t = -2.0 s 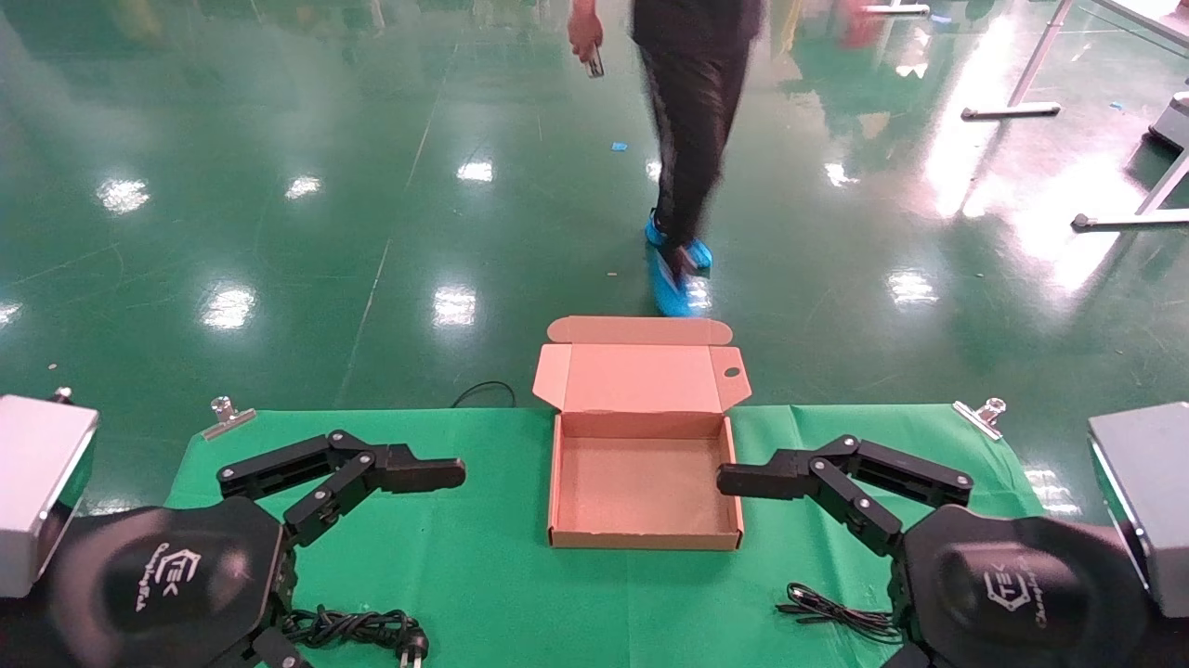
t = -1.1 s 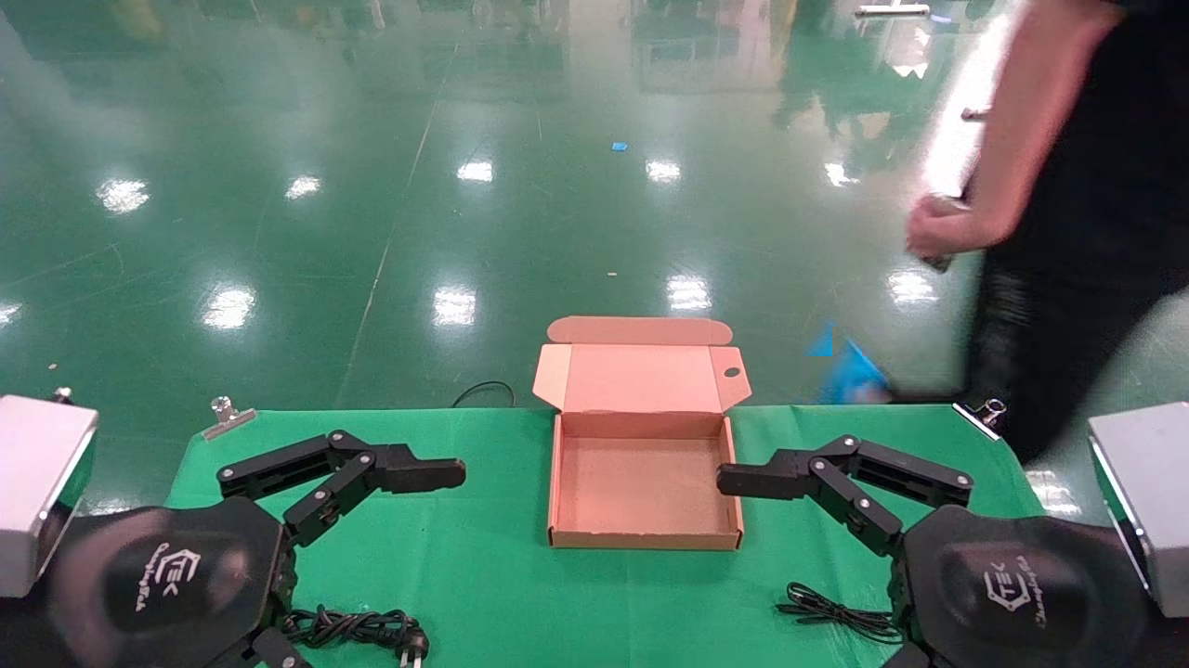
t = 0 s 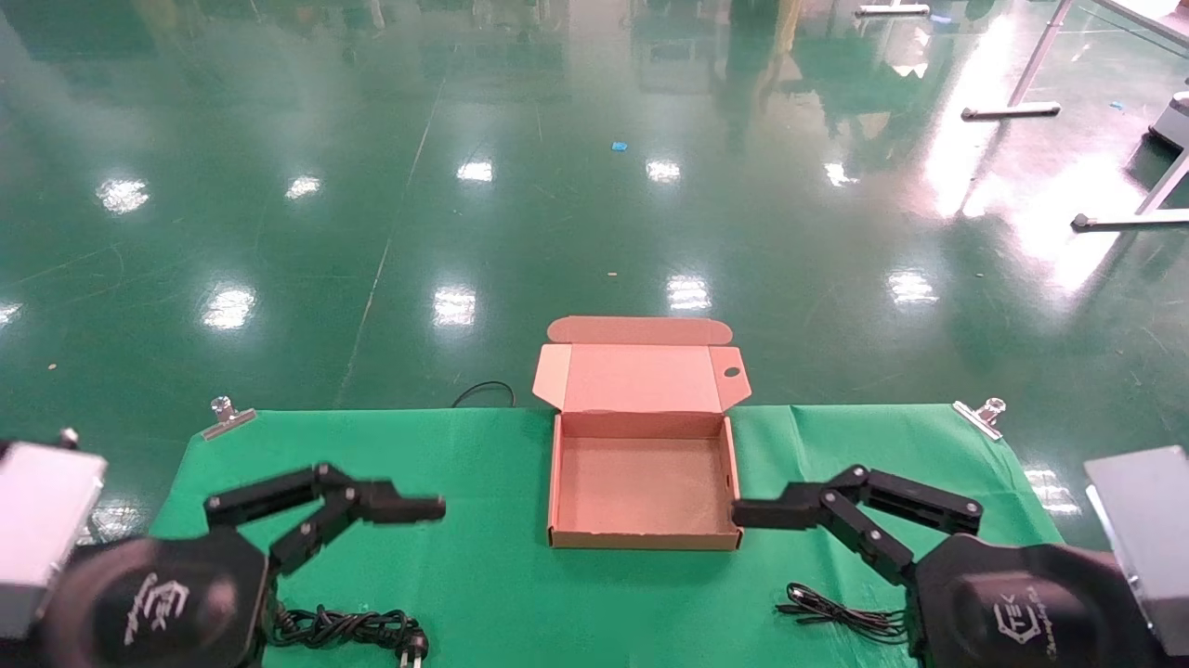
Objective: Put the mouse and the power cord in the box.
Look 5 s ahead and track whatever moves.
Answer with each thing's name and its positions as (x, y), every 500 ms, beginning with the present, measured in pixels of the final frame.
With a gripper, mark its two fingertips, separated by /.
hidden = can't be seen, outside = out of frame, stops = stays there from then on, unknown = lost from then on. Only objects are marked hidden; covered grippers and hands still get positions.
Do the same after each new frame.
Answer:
black wired mouse: (951, 605) (951, 605) (951, 605) (951, 605) (951, 605) (951, 605) (951, 605) (951, 605) (951, 605) (951, 605) (902, 570)
bundled black power cord: (349, 633) (349, 633) (349, 633) (349, 633) (349, 633) (349, 633) (349, 633) (351, 633) (352, 630) (355, 627) (399, 544)
robot's left gripper: outside/(431, 536) outside/(388, 596) outside/(398, 584) (340, 663)/(372, 581) (309, 646)/(341, 571) (303, 638)/(333, 565) (310, 646)/(340, 572) (310, 646)/(339, 575) (317, 637)/(339, 583) (327, 624)/(338, 596) (372, 616)/(376, 593)
robot's right gripper: outside/(752, 564) outside/(841, 628) outside/(927, 616) outside/(926, 604) outside/(890, 603) outside/(869, 592) outside/(866, 597) outside/(868, 602) (889, 666)/(868, 612) (879, 650)/(871, 628) (867, 610)/(865, 604)

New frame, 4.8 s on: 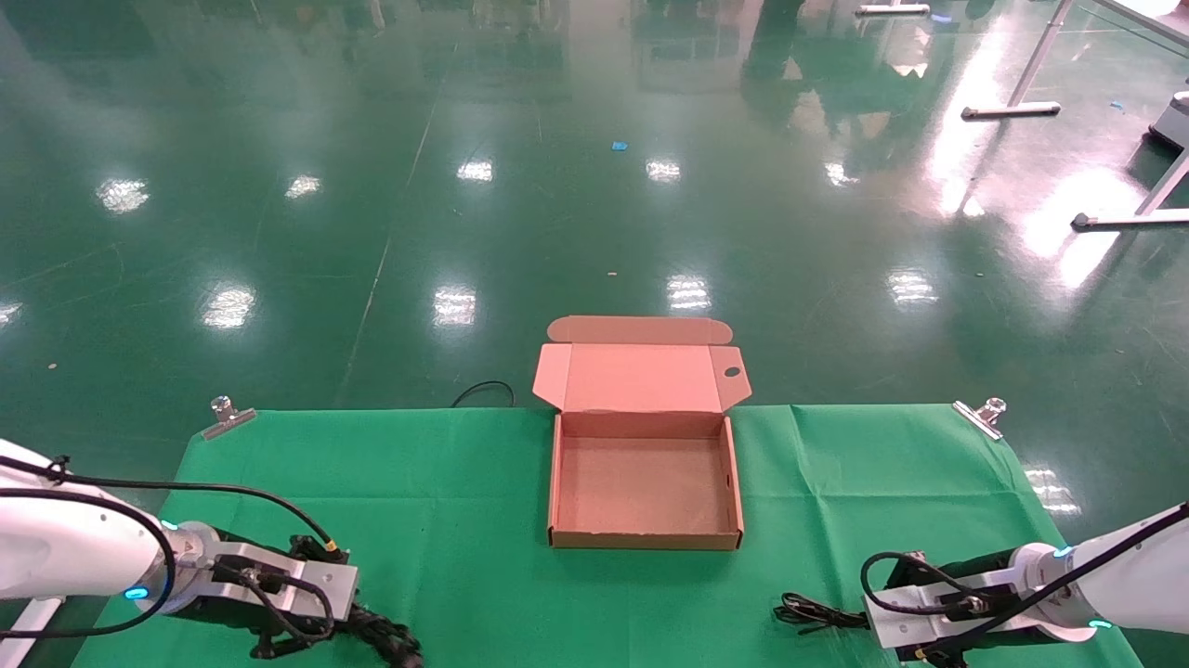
black wired mouse: (951, 605) (845, 531) (738, 456) (646, 417) (611, 488) (632, 490) (653, 495) stops
bundled black power cord: (357, 627) (447, 449) (538, 270) (559, 139) (502, 176) (554, 241) (591, 298) (648, 399) (675, 459) (682, 438) (669, 456)
robot's left gripper: (340, 624)/(348, 601) (430, 548)/(428, 526) (539, 317)/(529, 300) (540, 205)/(526, 187) (495, 228)/(481, 211) (519, 271)/(508, 251) (545, 305)/(538, 285) (606, 386)/(602, 366) (640, 466)/(636, 446) (641, 448)/(635, 430) (647, 451)/(640, 430)
robot's right gripper: (871, 639)/(868, 629) (881, 528)/(880, 524) (804, 391)/(803, 387) (649, 416)/(648, 412) (637, 471)/(637, 468) (667, 482)/(667, 479) (692, 461)/(689, 450) (828, 389)/(815, 354) (949, 381)/(922, 315) (1003, 393)/(965, 312) (996, 391)/(955, 309)

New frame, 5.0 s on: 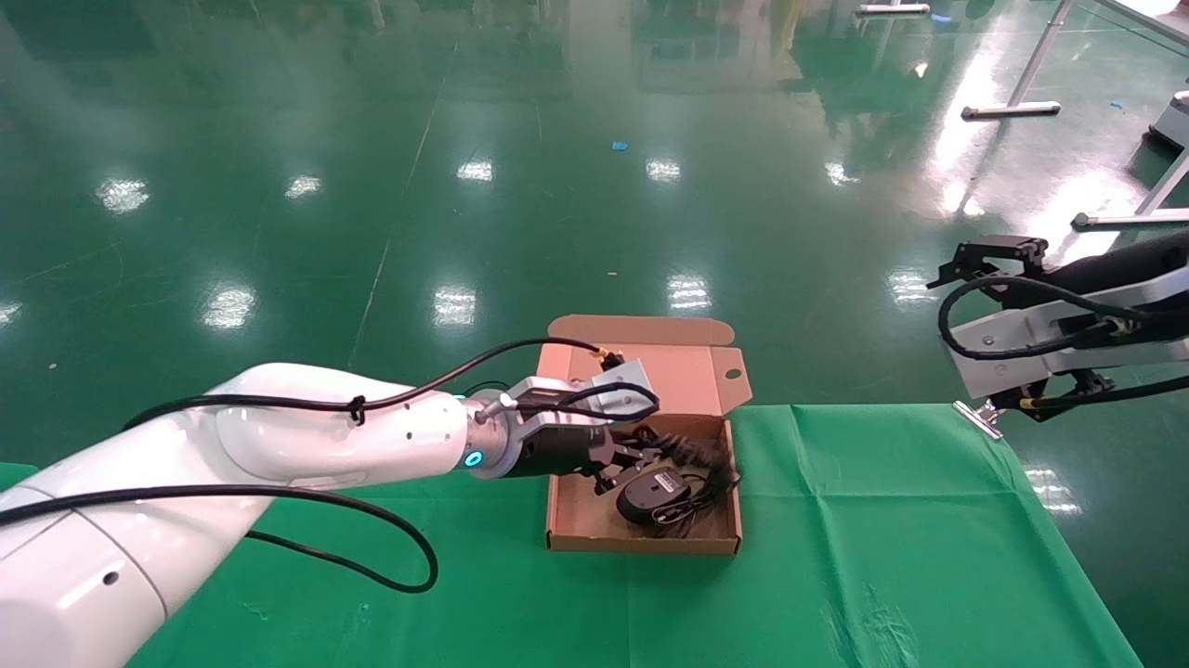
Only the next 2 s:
bundled black power cord: (669, 456) (646, 451) stops
robot's left gripper: (647, 451)/(640, 430) (650, 477)/(636, 440) (645, 509)/(617, 448) (605, 523)/(575, 442) (522, 572)/(505, 454)
robot's right gripper: (996, 391)/(955, 309) (939, 447)/(906, 361) (828, 556)/(808, 458) (747, 637)/(738, 518) outside/(711, 539)

